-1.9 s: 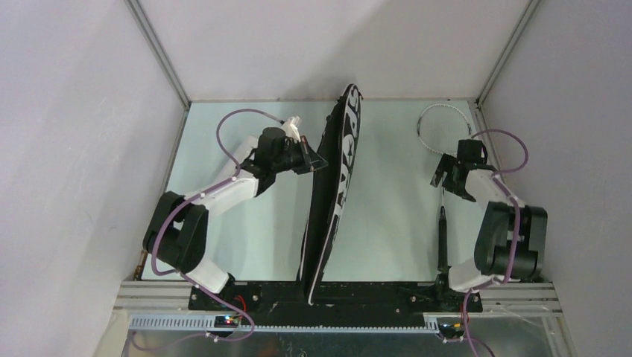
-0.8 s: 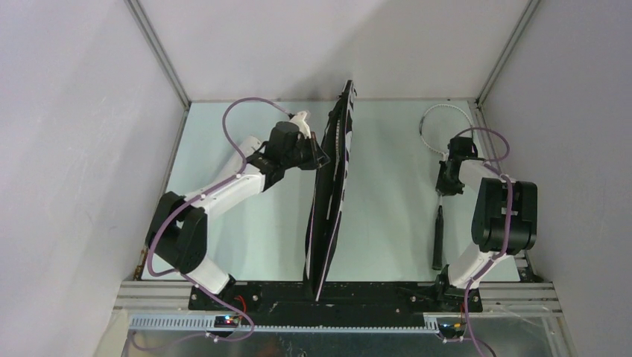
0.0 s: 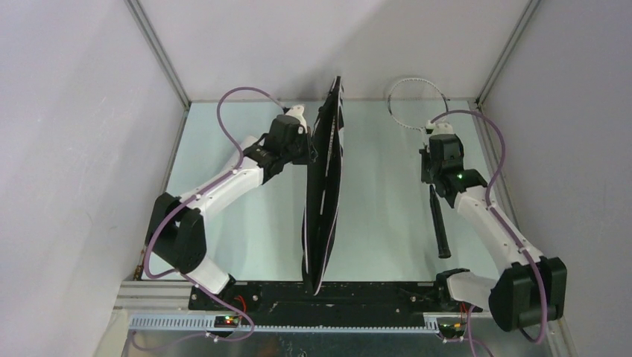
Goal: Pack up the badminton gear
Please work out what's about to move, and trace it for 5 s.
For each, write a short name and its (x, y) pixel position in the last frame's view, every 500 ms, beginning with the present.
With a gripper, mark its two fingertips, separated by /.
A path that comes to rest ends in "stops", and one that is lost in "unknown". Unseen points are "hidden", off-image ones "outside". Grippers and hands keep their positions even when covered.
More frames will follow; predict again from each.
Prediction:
black racket bag: (324, 182) (320, 176) (317, 170) (313, 173) (310, 176) (315, 180) (334, 187) (336, 197) stops
white badminton racket: (426, 157) (402, 161) (379, 165) (361, 174) (342, 182) (330, 183) (335, 180) (342, 188) stops
white badminton racket: (326, 176) (320, 170) (314, 166) (313, 169) (313, 172) (317, 176) (332, 181) (338, 188) stops
robot's left gripper: (316, 153)/(316, 153) (304, 141)/(304, 141) (309, 137)/(309, 137) (309, 138)/(309, 138) (311, 140)/(311, 140) (319, 157)/(319, 157) (329, 155)/(329, 155) (341, 167)/(341, 167) (343, 166)/(343, 166) (343, 164)/(343, 164) (344, 161)/(344, 161)
robot's right gripper: (429, 170)/(430, 170) (422, 174)/(422, 173) (392, 187)/(392, 187) (375, 198)/(375, 198) (350, 207)/(351, 207) (332, 191)/(332, 191) (327, 186)/(327, 186) (320, 182)/(320, 182) (318, 188)/(331, 179) (334, 184)/(359, 169) (359, 210)/(382, 209)

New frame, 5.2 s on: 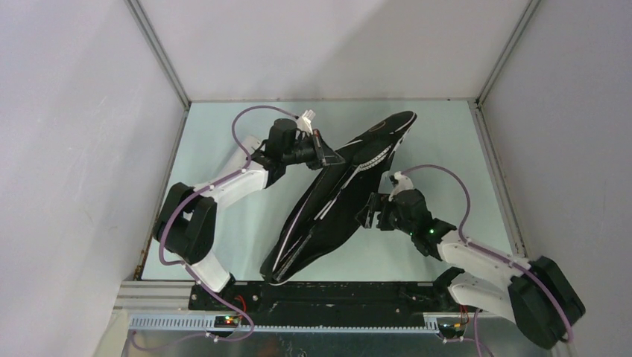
black racket bag: (337, 198) (340, 195) (347, 199) (357, 207) (361, 209) (359, 211) (355, 209) (346, 201) (334, 192) (333, 201) (338, 227)
white badminton racket: (343, 188) (348, 184) (356, 188) (364, 196) (367, 199) (365, 200) (362, 199) (351, 192) (336, 183) (329, 190) (331, 219)
white badminton racket: (341, 188) (347, 184) (355, 188) (363, 196) (366, 199) (364, 200) (361, 199) (350, 192) (333, 184) (326, 192) (329, 221)
robot's left gripper: (344, 160)/(344, 160) (330, 158)/(330, 158) (313, 183)/(331, 181) (319, 220)/(334, 225) (313, 239)/(330, 246) (305, 259)/(322, 266) (304, 259)/(322, 266) (295, 200)/(316, 209) (242, 164)/(268, 156) (226, 163)/(251, 152) (225, 184)/(244, 166)
robot's right gripper: (357, 216)/(376, 216) (359, 203)/(359, 202) (365, 206)/(365, 206) (365, 208)/(365, 208) (364, 208)/(365, 208) (364, 209)/(364, 209) (363, 208)/(363, 208) (352, 193)/(352, 193) (351, 195)/(351, 195) (339, 181)/(339, 181) (349, 210)/(349, 210)

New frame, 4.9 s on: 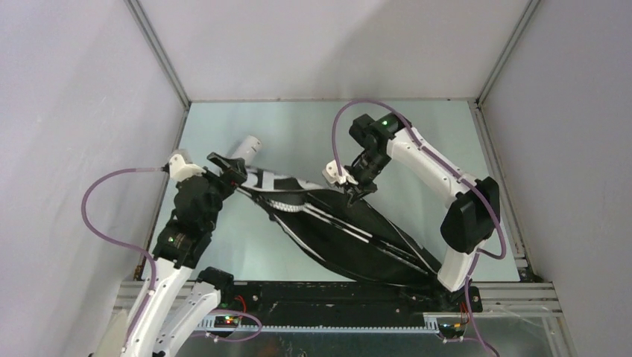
black racket bag: (339, 227) (337, 226) (335, 226) (331, 220) (328, 214) (328, 209) (336, 206) (344, 203) (349, 203) stops
white badminton racket: (331, 219) (331, 218) (332, 218) (329, 212) (326, 206) (325, 202) (332, 200) (339, 198) (343, 199) (346, 202) (348, 203)
white badminton racket: (329, 221) (329, 221) (330, 221) (327, 215) (325, 209) (324, 205) (331, 203) (338, 201) (342, 202) (345, 204) (347, 205)
robot's left gripper: (220, 176)/(241, 159) (239, 199)/(256, 181) (251, 194)/(251, 193) (227, 189)/(227, 189) (239, 187)/(239, 187) (252, 201)/(252, 200) (261, 185)/(262, 185) (270, 180)/(271, 180) stops
robot's right gripper: (347, 204)/(347, 204) (347, 211)/(347, 211) (347, 215)/(347, 215) (330, 186)/(329, 186) (329, 166)/(331, 151) (325, 202)/(337, 176) (309, 247)/(311, 228) (302, 240)/(304, 228) (299, 225)/(304, 213) (314, 224)/(317, 209) (299, 230)/(296, 218)

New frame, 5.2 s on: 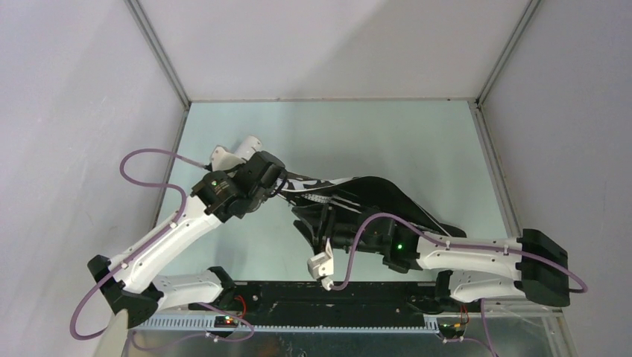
black racket bag: (354, 205) (354, 207) (355, 210) (355, 210) (355, 211) (356, 211) (356, 212) (356, 213) (354, 220) (351, 224) (346, 223)
white badminton racket: (348, 203) (348, 205) (349, 206) (349, 206) (349, 207) (349, 207) (349, 208) (349, 209) (346, 215) (342, 219) (337, 218)
white badminton racket: (347, 205) (347, 207) (348, 208) (348, 208) (348, 209) (348, 209) (348, 210) (348, 211) (345, 217) (341, 221) (336, 220)
robot's left gripper: (270, 180)/(270, 179) (270, 181)/(270, 181) (269, 181)/(269, 181) (269, 181)/(269, 181) (269, 180)/(269, 180) (269, 179)/(269, 178) (270, 178)/(270, 177) (270, 178)/(271, 178) (275, 182)/(275, 182) (254, 181)/(254, 180) (254, 179)/(254, 179)
robot's right gripper: (293, 221)/(292, 210) (285, 215)/(283, 204) (282, 209)/(279, 200) (284, 204)/(282, 195) (286, 203)/(284, 194) (291, 204)/(287, 194) (289, 200)/(285, 192) (286, 197)/(286, 195) (293, 205)/(292, 203) (299, 215)/(299, 215) (300, 204)/(302, 200)

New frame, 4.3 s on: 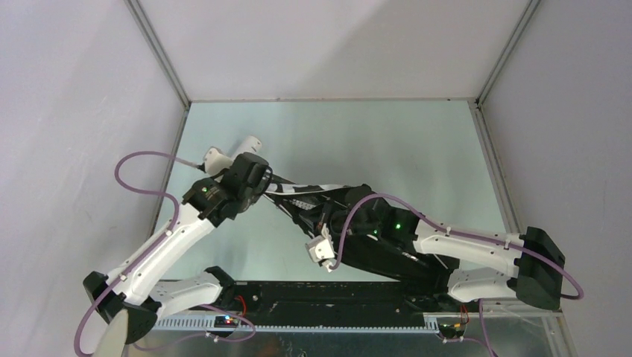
black racket bag: (353, 225) (348, 224) (343, 223) (341, 224) (312, 204) (287, 180) (318, 192) (349, 204) (348, 205) (349, 205) (363, 202)
white badminton racket: (344, 219) (339, 218) (334, 218) (333, 219) (306, 199) (282, 175) (312, 190) (341, 205) (340, 207) (342, 208) (355, 205)
white badminton racket: (343, 221) (338, 220) (333, 220) (332, 221) (305, 201) (281, 178) (311, 193) (340, 208) (340, 209) (342, 210) (355, 207)
robot's left gripper: (260, 182)/(261, 182) (254, 180)/(254, 180) (255, 179)/(255, 179) (256, 178)/(256, 178) (250, 164)/(250, 164) (197, 156)/(197, 156) (241, 188)/(241, 187) (251, 195)/(251, 195) (252, 195)/(252, 195) (250, 209)/(268, 190) (273, 205)/(295, 213)
robot's right gripper: (299, 215)/(299, 215) (304, 208)/(304, 207) (287, 216)/(290, 209) (277, 222)/(281, 208) (275, 213)/(287, 192) (284, 220)/(298, 191) (306, 258)/(315, 230) (314, 243)/(320, 214) (319, 242)/(321, 214) (321, 214)/(321, 214) (345, 205)/(345, 205)

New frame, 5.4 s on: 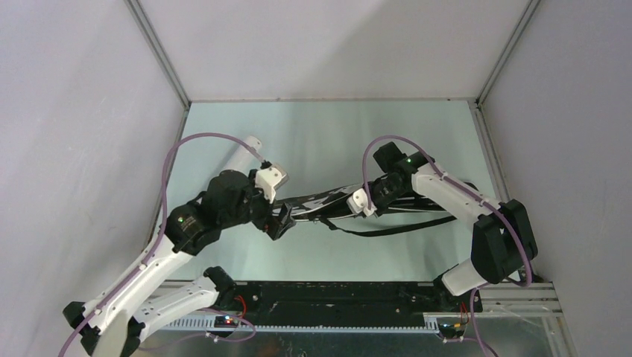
black racket bag: (373, 199) (379, 200) (384, 200) (381, 190) (377, 177) (375, 174) (372, 171) stops
white badminton racket: (365, 203) (370, 204) (375, 204) (372, 194) (368, 183) (367, 179) (364, 177) stops
white badminton racket: (365, 205) (370, 206) (375, 206) (372, 196) (368, 185) (367, 181) (364, 179) stops
robot's left gripper: (275, 200)/(295, 222) (289, 218)/(301, 240) (292, 219)/(297, 227) (292, 218)/(292, 218) stops
robot's right gripper: (353, 216)/(353, 216) (354, 217)/(354, 217) (356, 216)/(356, 216) (351, 218)/(346, 190) (359, 195)/(378, 177) (349, 201)/(364, 194) (326, 205)/(338, 195) (305, 215)/(312, 200) (303, 210)/(317, 195) (314, 200)/(329, 187) (313, 213)/(325, 195)

